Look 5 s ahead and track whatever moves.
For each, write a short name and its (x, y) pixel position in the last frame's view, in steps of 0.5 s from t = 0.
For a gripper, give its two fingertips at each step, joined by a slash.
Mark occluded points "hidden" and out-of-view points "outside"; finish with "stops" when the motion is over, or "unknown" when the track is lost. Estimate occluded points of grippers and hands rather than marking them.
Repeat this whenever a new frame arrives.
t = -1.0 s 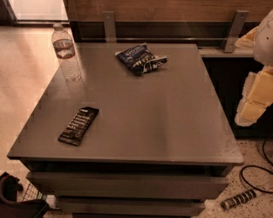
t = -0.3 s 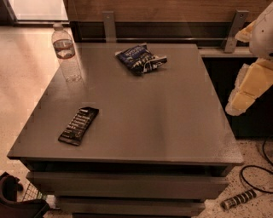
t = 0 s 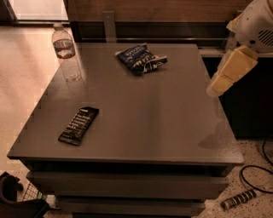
robot gripper with yellow fingers: (212, 95)/(209, 91) (176, 72)/(172, 67) (153, 64)/(151, 59) (153, 62)/(151, 57) (153, 59)/(151, 54) (152, 57)/(151, 53) (147, 57)/(148, 52) (137, 58)/(139, 53) (129, 61)/(133, 54) (127, 67)/(132, 58) (129, 64)/(132, 58)

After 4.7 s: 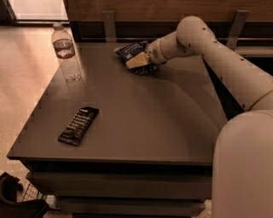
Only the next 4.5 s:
blue chip bag: (139, 58) (138, 57) (138, 57) (138, 57) (138, 57) (138, 57) (138, 57) (138, 56) (138, 53) (138, 51)
robot gripper with yellow fingers: (128, 66)/(132, 58) (130, 63)/(132, 59) (131, 62)/(133, 59) (131, 62)/(133, 58) (131, 62)/(133, 58) (131, 62)/(133, 58) (131, 62)/(133, 58) (131, 61)/(133, 57) (132, 58)/(134, 54) (133, 56)/(135, 52)

